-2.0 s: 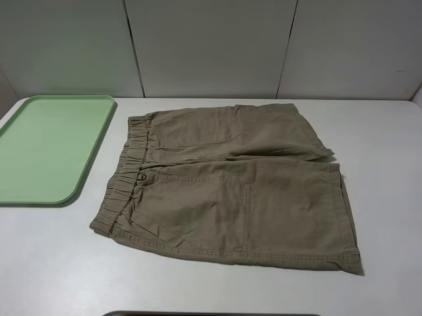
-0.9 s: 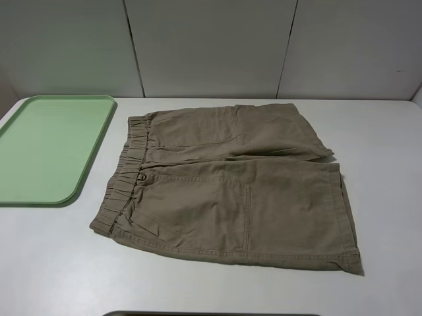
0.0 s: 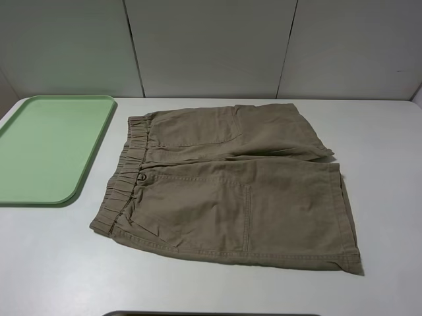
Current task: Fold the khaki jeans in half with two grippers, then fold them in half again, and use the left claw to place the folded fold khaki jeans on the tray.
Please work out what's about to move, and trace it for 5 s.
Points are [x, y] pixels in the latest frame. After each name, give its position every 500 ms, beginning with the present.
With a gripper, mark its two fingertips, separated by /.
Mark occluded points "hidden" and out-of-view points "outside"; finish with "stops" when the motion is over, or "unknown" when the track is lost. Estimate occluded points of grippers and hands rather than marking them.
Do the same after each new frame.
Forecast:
left gripper: outside outside outside outside outside [99, 240]/[100, 197] [110, 248]/[116, 208] [110, 248]/[117, 208] [109, 252]/[118, 210] [99, 271]/[122, 221] [101, 269]/[124, 220]
right gripper: outside outside outside outside outside [353, 272]/[351, 224] [336, 271]/[334, 225] [317, 269]/[316, 227] [303, 266]/[304, 231] [304, 260]/[305, 241] [307, 257]/[307, 250]

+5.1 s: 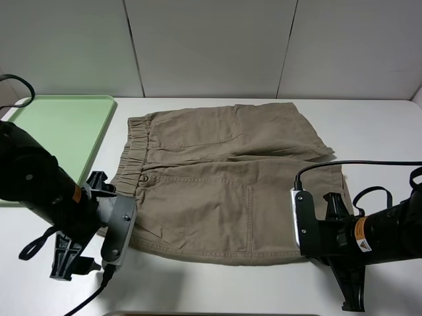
khaki jeans: [233, 186] [233, 186] [233, 186] [233, 185] [231, 178] [225, 162] [225, 141] [222, 128] [214, 116] stops
left gripper: [102, 268]/[124, 220] [103, 268]/[129, 224] [127, 237]/[130, 232] [128, 235]/[131, 230] [129, 225]/[131, 221] [128, 196]/[128, 192] [134, 164]/[132, 160] [122, 129]/[120, 125] [105, 98]/[105, 94] [108, 99]/[108, 95] [113, 104]/[112, 100]
right gripper: [308, 257]/[308, 251] [308, 257]/[308, 251] [308, 257]/[308, 251] [307, 253]/[307, 248] [308, 234]/[308, 229] [301, 174]/[302, 170] [322, 118]/[323, 114] [321, 86]/[321, 82] [297, 67]/[297, 63] [292, 63]/[292, 59] [289, 67]/[289, 63]

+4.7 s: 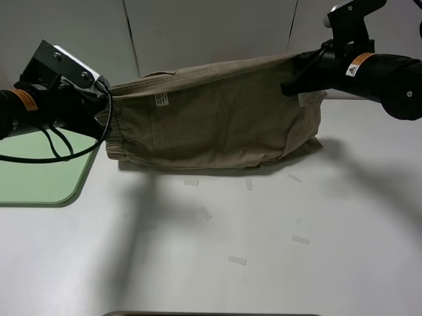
khaki jeans: [216, 116] [215, 120] [217, 120] [218, 123] [216, 132] stops
left gripper: [111, 101]/[110, 97] [114, 106]/[113, 101] [113, 121]/[107, 104] [107, 117]/[100, 93] [95, 84]/[95, 55] outside outside outside outside outside outside
right gripper: [293, 63]/[293, 59] [286, 71]/[286, 66] [281, 79]/[288, 63] [286, 72]/[293, 49] [303, 46]/[305, 18] outside outside outside outside outside outside

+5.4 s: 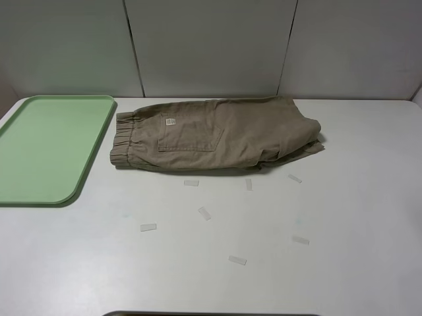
right gripper: outside [345, 32]/[322, 14] [306, 100]/[289, 92] [303, 98]/[288, 90] [288, 100]/[307, 93] [283, 104]/[319, 98] [288, 112]/[320, 105] [287, 119]/[318, 114] [284, 126]/[315, 123] [284, 132]/[303, 130] [286, 139]/[291, 138]

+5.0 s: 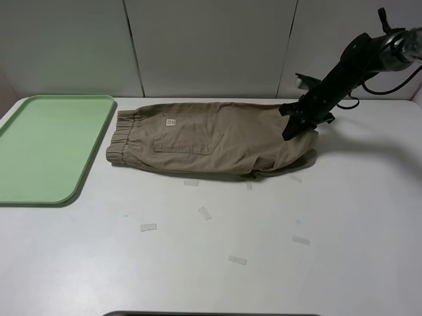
khaki jeans: [214, 139] [226, 146] [262, 159] [267, 160] [260, 156] [251, 155] [239, 154] [233, 152] stops
right gripper: [286, 138]/[291, 137] [297, 151]/[302, 149] [336, 165]/[341, 164] [326, 147]/[331, 145] [297, 118]/[302, 117] [265, 107]/[270, 106] [229, 114]/[235, 114] [187, 110]/[219, 112] [212, 100]/[233, 96] [290, 89]/[333, 78] outside

